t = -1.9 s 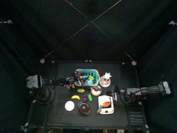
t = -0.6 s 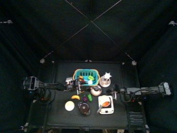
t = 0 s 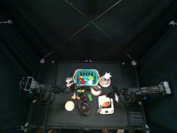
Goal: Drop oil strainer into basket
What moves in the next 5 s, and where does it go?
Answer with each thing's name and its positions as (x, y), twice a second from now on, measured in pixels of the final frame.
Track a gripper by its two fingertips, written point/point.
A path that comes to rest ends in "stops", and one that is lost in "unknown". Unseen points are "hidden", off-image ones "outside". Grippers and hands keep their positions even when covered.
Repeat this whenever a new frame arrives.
orange toy food: (106, 104) (106, 104) (106, 104) (105, 104) (105, 103) (105, 101) (105, 100) (106, 99) stops
robot's left gripper: (85, 90)/(85, 96) (87, 93)/(87, 99) (94, 97)/(93, 103) (96, 98)/(96, 104) (98, 100)/(97, 106) (99, 100)/(98, 106) (99, 100)/(99, 106) (97, 99)/(97, 105) (95, 97)/(95, 103) (94, 96)/(93, 102) (93, 96)/(93, 102)
robot's right gripper: (107, 98)/(107, 98) (109, 105)/(109, 104) (110, 107)/(110, 107) (110, 104)/(110, 104) (110, 102)/(110, 102) (109, 98)/(109, 97) (111, 98)/(111, 97) (111, 105)/(111, 103) (113, 101)/(115, 98) (110, 108)/(112, 104) (108, 109)/(112, 104)

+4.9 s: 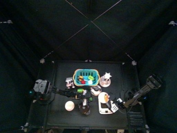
orange toy food: (106, 98) (106, 98) (105, 99) (104, 99) (103, 99) (102, 100) stops
robot's left gripper: (93, 96)/(93, 102) (93, 96)/(93, 102) (91, 96)/(91, 102) (89, 95)/(89, 101) (88, 95)/(88, 101) (87, 93)/(87, 99) (87, 92)/(87, 98) (86, 92)/(86, 98) (85, 91)/(85, 97) stops
robot's right gripper: (109, 108)/(112, 104) (107, 109)/(110, 104) (107, 108)/(110, 104) (108, 106)/(110, 104) (110, 105)/(111, 102) (110, 106)/(112, 103) (110, 105)/(111, 102) (109, 103)/(110, 100) (109, 103)/(111, 99) (110, 104)/(111, 102) (109, 104)/(111, 100)

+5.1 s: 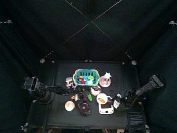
white frying pan with gray handle: (104, 99) (104, 99) (104, 100) (104, 100) (103, 99) (103, 99) (103, 99) (102, 99) (101, 99) (98, 98) (95, 97)
orange toy food: (101, 101) (101, 101) (101, 101) (101, 102) (100, 102) (100, 101) (100, 101) (99, 101) (98, 102) (95, 101) (92, 100)
robot's left gripper: (85, 91)/(85, 97) (85, 91)/(85, 97) (85, 91)/(85, 97) (85, 91)/(85, 97) (85, 91)/(85, 97) (85, 91)/(85, 97) (84, 91)/(84, 97) (83, 91)/(83, 96) (83, 91)/(83, 96) (80, 90)/(80, 96) (76, 90)/(76, 96)
robot's right gripper: (109, 104)/(111, 100) (107, 103)/(109, 99) (107, 104)/(108, 99) (106, 104)/(108, 99) (105, 103)/(107, 98) (106, 102)/(107, 99) (107, 102)/(107, 99) (107, 101)/(107, 100) (106, 101)/(106, 101) (105, 101)/(105, 101) (103, 100)/(103, 99)

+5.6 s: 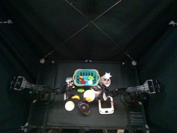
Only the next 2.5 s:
white frying pan with gray handle: (91, 96) (87, 96) (84, 96) (83, 96) (82, 97) (79, 98)
orange toy food: (88, 99) (83, 99) (81, 99) (80, 99) (79, 99) (77, 99)
yellow toy banana: (76, 97) (75, 97) (75, 97) (73, 97) stops
robot's right gripper: (95, 98)/(95, 98) (90, 99)/(91, 99) (88, 98)/(89, 98) (87, 98)/(87, 98) (86, 100)/(88, 98) (89, 100)/(92, 97)

